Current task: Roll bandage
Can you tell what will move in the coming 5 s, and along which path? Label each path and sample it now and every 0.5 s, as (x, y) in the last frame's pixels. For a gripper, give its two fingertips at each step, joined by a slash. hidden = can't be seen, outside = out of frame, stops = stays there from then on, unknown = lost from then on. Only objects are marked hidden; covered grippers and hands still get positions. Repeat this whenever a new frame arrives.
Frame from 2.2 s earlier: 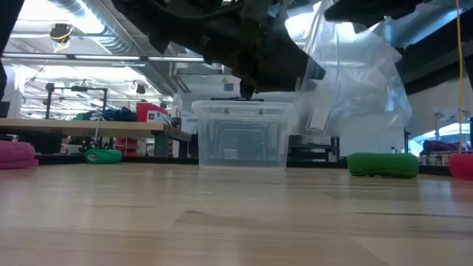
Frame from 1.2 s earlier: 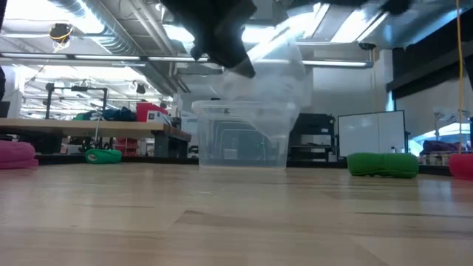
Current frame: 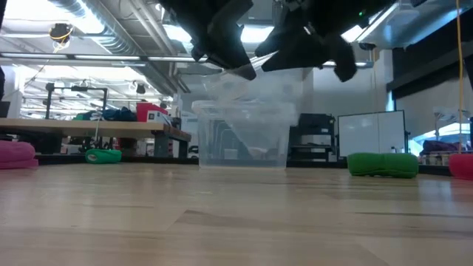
clear plastic zip bag: (255, 103) (245, 117) (242, 127) (244, 132) (245, 133) (245, 133) (245, 133) (245, 132) (246, 132) (247, 132) (256, 127)
rolled green bandage: (383, 165) (383, 165) (383, 165) (383, 165) (383, 165) (383, 165) (384, 165) (388, 165) (403, 165) (399, 143) (359, 71)
robot's left gripper: (252, 76)/(252, 76) (251, 73)/(251, 73) (248, 83)/(248, 83) (249, 95)/(250, 95) (249, 96)/(249, 96) (250, 95)/(250, 95) (247, 99)/(247, 99) (247, 99)/(247, 99) (247, 99)/(247, 99) (247, 99)/(247, 99) (255, 97)/(255, 97)
robot's right gripper: (264, 63)/(258, 50) (267, 112)/(259, 98) (269, 131)/(262, 120) (269, 131)/(262, 122) (309, 68)/(299, 69) (351, 108)/(347, 107) (357, 138)/(355, 139) (358, 163)/(357, 161) (380, 167)/(380, 164) (381, 159)/(380, 158) (334, 52)/(331, 58)

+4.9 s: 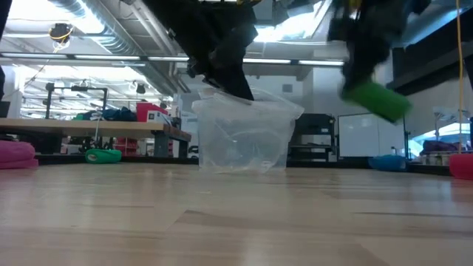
clear plastic zip bag: (248, 132) (276, 114) (274, 108) (268, 105) (277, 100) (280, 97) (280, 96) (278, 101) (276, 113) (277, 113) (285, 111)
rolled green bandage: (377, 100) (313, 21) (294, 21) (294, 37) (296, 50) (302, 69) (303, 80) (299, 96) (293, 116) (295, 120) (294, 124)
robot's left gripper: (249, 100)/(249, 100) (275, 71)/(275, 71) (275, 72)/(275, 72) (276, 73)/(276, 73) (284, 63)/(285, 63) (291, 52)/(291, 51) (294, 52)/(294, 52) (290, 58)/(290, 58) (281, 70)/(281, 70) stops
robot's right gripper: (349, 88)/(347, 92) outside outside outside/(281, 0) (284, 1)/(278, 1) (290, 45)/(285, 45) (297, 58)/(292, 65) (309, 35)/(299, 49) (356, 55)/(340, 63) (329, 77)/(319, 80) (319, 58)/(318, 58)

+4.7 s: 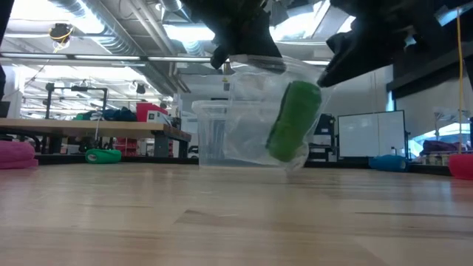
clear plastic zip bag: (276, 113) (291, 109) (300, 113) (299, 121) (299, 122) (299, 121) (298, 121) (297, 121) (298, 121) (301, 120) (304, 122)
rolled green bandage: (293, 121) (295, 126) (294, 134) (291, 142) (289, 142) (287, 141) (287, 141) (284, 142) (285, 141) (286, 141) (290, 141)
robot's left gripper: (282, 69)/(282, 69) (281, 69)/(281, 69) (288, 57)/(289, 56) (254, 45)/(257, 38) (240, 74)/(241, 69) (243, 87)/(244, 84) (246, 85)/(246, 84) (243, 87)/(243, 87) (246, 84)/(246, 84) (248, 81)/(248, 81) (249, 81)/(249, 81)
robot's right gripper: (326, 79)/(321, 79) (320, 29)/(320, 29) (340, 64)/(340, 64) (345, 77)/(344, 77) (343, 75)/(342, 76) (339, 72)/(338, 72) (339, 72)/(338, 72) (350, 54)/(345, 56) (267, 19)/(263, 29) (247, 63)/(246, 66) (257, 61)/(257, 61)

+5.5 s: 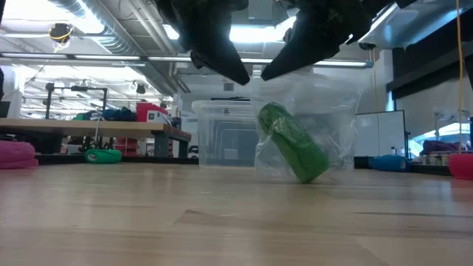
clear plastic zip bag: (306, 125) (308, 126) (308, 126) (307, 126) (308, 126) (309, 127) (328, 132) (330, 131) (330, 131) (330, 131) (349, 134)
rolled green bandage: (293, 142) (295, 142) (294, 142) (294, 143) (295, 143) (294, 143) (311, 146) (314, 146) (314, 145) (314, 145) (338, 147)
robot's left gripper: (244, 82)/(244, 82) (253, 76)/(255, 73) (252, 73)/(253, 71) (258, 68)/(260, 65) (259, 77)/(259, 76) (258, 78)/(258, 78) (247, 84)/(247, 83) (263, 83)/(265, 82) (272, 88)/(277, 85) (280, 84)/(280, 84) (282, 82)/(282, 82)
robot's right gripper: (266, 72)/(266, 73) (268, 73)/(267, 73) (267, 72)/(266, 73) (267, 72)/(266, 73) (268, 73)/(267, 74) (266, 74)/(266, 75) (286, 89)/(286, 89) (286, 79)/(286, 80) (286, 78)/(286, 79) (286, 79)/(286, 79) (306, 93)/(305, 93)

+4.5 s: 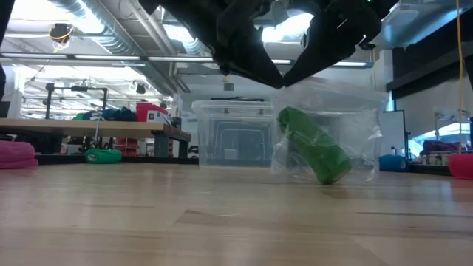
clear plastic zip bag: (330, 131) (349, 134) (360, 136) (349, 134) (344, 133) (350, 135) (344, 133) (336, 130) (327, 127) (326, 123) (325, 120)
rolled green bandage: (314, 145) (338, 147) (353, 148) (342, 147) (335, 146) (334, 147) (328, 146) (320, 144) (313, 142) (310, 139) (309, 136)
robot's left gripper: (280, 84)/(280, 84) (282, 82)/(282, 82) (286, 76)/(286, 76) (295, 79)/(301, 75) (299, 76)/(300, 76) (277, 75)/(277, 75) (288, 81)/(288, 81) (291, 88)/(296, 85) (298, 81)/(303, 77) (295, 86)/(295, 86) (296, 84)/(296, 84)
robot's right gripper: (286, 79)/(286, 79) (306, 93)/(305, 93) (317, 86)/(316, 86) (310, 80)/(309, 81) (307, 78)/(306, 78) (314, 84)/(314, 85) (325, 90)/(325, 90) (317, 78)/(316, 79) (303, 68)/(302, 69) (304, 68)/(303, 69) (335, 52)/(328, 57)

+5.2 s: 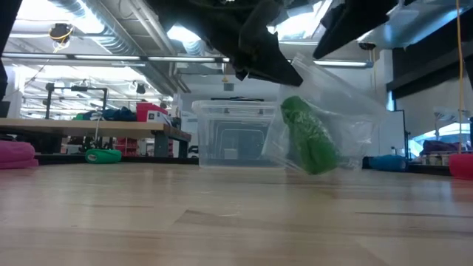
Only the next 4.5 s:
clear plastic zip bag: (324, 119) (327, 121) (329, 123) (331, 126) (332, 127) (353, 136) (364, 137) (359, 136) (349, 136) (341, 140)
rolled green bandage: (309, 135) (313, 138) (317, 141) (321, 144) (323, 144) (342, 148) (359, 150) (353, 148) (343, 146) (339, 145)
robot's left gripper: (297, 83)/(298, 83) (298, 82)/(298, 82) (298, 82)/(298, 82) (294, 68)/(298, 64) (299, 74)/(302, 71) (298, 72)/(298, 72) (300, 76)/(302, 75) (309, 86)/(316, 82) (316, 82)/(316, 82) (316, 60)/(316, 60)
robot's right gripper: (327, 46)/(319, 51) (306, 52)/(303, 55) (306, 61)/(306, 61) (310, 66)/(309, 66) (309, 65)/(309, 66) (322, 79)/(321, 79) (329, 83)/(328, 83) (319, 72)/(318, 73) (320, 73)/(319, 73) (349, 95)/(348, 95)

